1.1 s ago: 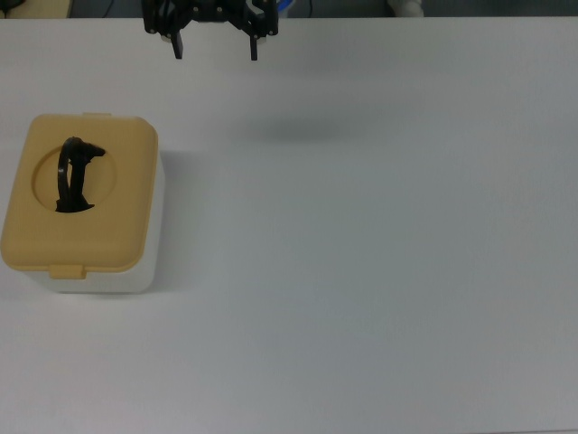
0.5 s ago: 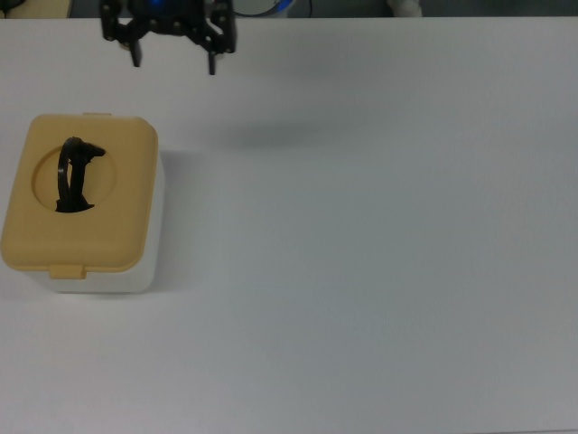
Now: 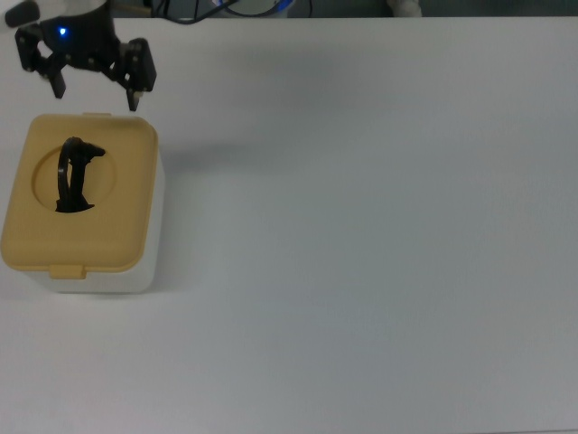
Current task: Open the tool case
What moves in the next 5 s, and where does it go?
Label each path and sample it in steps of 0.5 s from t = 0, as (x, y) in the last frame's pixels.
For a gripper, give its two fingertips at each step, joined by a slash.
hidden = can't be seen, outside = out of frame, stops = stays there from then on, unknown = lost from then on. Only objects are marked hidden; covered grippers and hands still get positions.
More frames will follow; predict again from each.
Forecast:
yellow lid with black handle: (80, 193) (80, 193) (80, 193) (80, 193) (84, 190) (132, 166) (222, 142) (296, 159) (312, 187) (309, 211) (306, 212)
gripper: (63, 95)/(131, 107) (50, 146)/(117, 152) (36, 157)/(80, 161) (66, 165)/(73, 166) (65, 165)/(72, 165) (115, 130)/(123, 130) (216, 106)/(223, 105) (298, 131)/(305, 131) (309, 171)/(315, 171) (308, 189)/(314, 189) (284, 181)/(311, 181)

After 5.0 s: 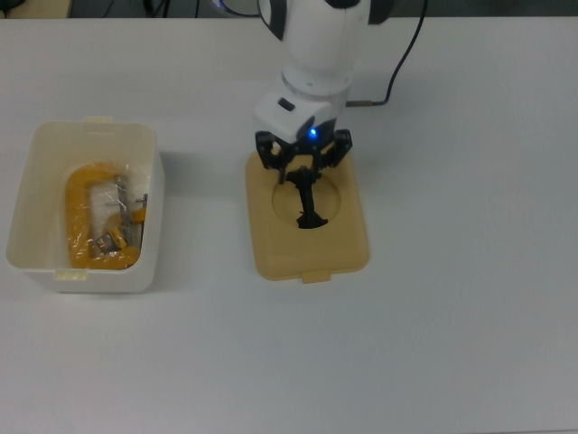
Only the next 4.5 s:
gripper: (284, 181)/(311, 181) (190, 113)/(254, 123) (167, 71)/(234, 82) (151, 65)/(220, 67) (162, 58)/(229, 55) (162, 58)/(230, 54) (161, 58)/(229, 54) (158, 53)/(227, 49) (158, 53)/(227, 49) (163, 55)/(231, 51)

